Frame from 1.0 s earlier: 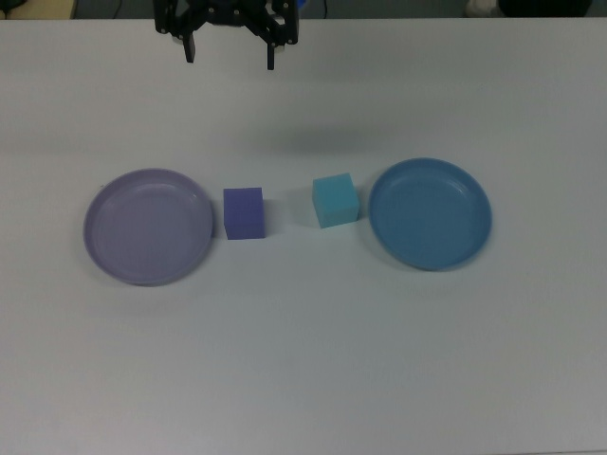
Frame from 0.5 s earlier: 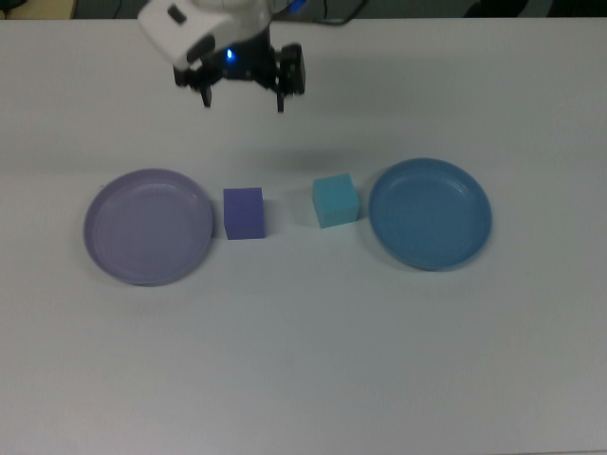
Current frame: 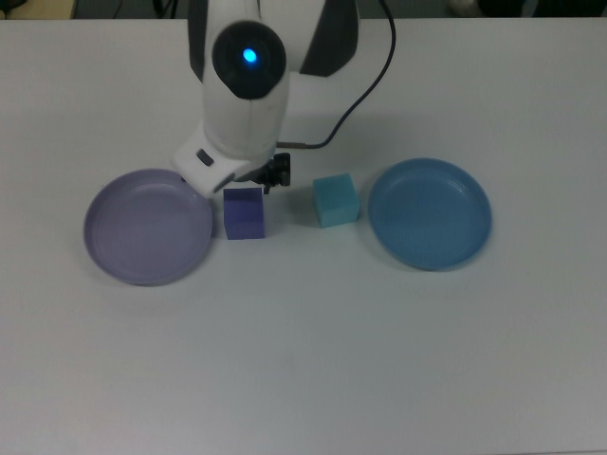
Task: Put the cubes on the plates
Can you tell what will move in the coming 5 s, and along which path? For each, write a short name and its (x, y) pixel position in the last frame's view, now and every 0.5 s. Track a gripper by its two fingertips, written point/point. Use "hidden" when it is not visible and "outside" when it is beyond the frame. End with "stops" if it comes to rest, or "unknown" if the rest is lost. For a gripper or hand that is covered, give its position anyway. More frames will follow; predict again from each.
purple cube: (244, 213) (243, 215) (223, 217) (163, 213) stops
light blue cube: (336, 200) (336, 200) (336, 200) (336, 200) (336, 200) (336, 200) (329, 201) (335, 191) (416, 188) (427, 201) (424, 205)
gripper: (207, 186)/(264, 189) (225, 207)/(277, 207) (208, 209)/(246, 212) (144, 201)/(181, 208) (152, 182)/(210, 193) (300, 193)/(356, 186) (309, 206)/(350, 200) (311, 196)/(345, 192) (408, 182)/(441, 178) (409, 197)/(448, 192) (392, 182)/(452, 182)

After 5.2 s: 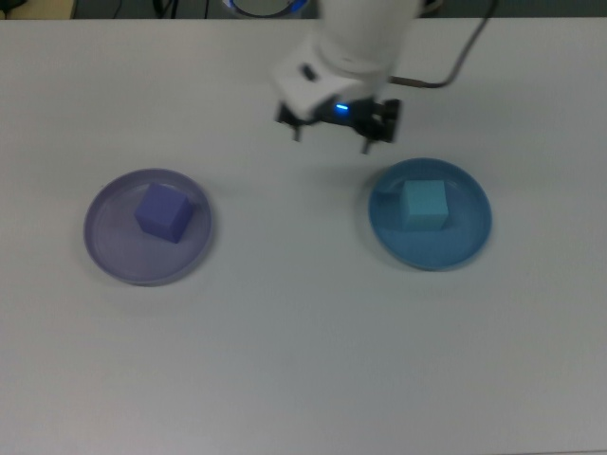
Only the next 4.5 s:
gripper: (312, 142)/(374, 152) (237, 70)/(306, 81) outside/(251, 2) outside/(231, 8) outside outside outside/(253, 4) (199, 12)/(272, 14) (228, 21)/(300, 20) (233, 22)/(305, 20)

